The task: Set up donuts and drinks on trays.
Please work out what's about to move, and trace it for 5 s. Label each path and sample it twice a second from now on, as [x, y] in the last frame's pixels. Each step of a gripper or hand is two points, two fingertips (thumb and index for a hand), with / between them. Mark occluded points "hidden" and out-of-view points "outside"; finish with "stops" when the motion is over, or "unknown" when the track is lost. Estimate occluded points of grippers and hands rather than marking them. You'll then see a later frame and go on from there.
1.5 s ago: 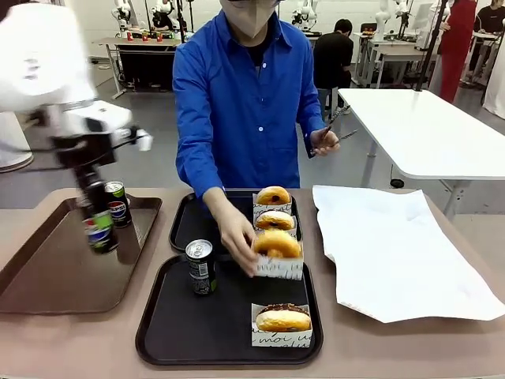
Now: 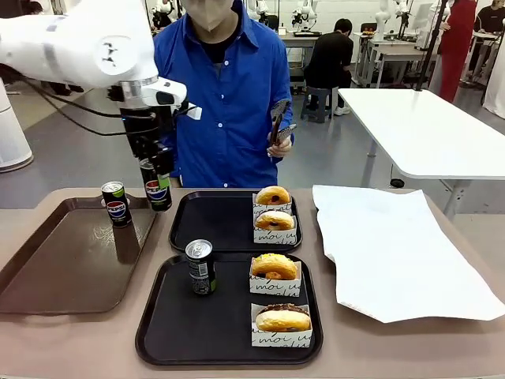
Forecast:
black Pepsi can: [156, 186] [178, 193] [200, 201] [200, 206] stops
metal serving tongs: [279, 129] [286, 130] [293, 130] [299, 135] [302, 137] stops
human hand on the right: [271, 136]/[275, 146] [278, 135]/[283, 145] [286, 134]/[290, 144] [291, 138]/[297, 148] stops
robot's left gripper: [165, 186]/[153, 177] [193, 183]/[178, 176] [208, 201]/[194, 194] [212, 208]/[192, 198] [214, 203]/[192, 192] [207, 192]/[183, 180] [178, 215]/[150, 204] [163, 220]/[133, 208] [147, 198]/[116, 193] [51, 171]/[24, 190] outside

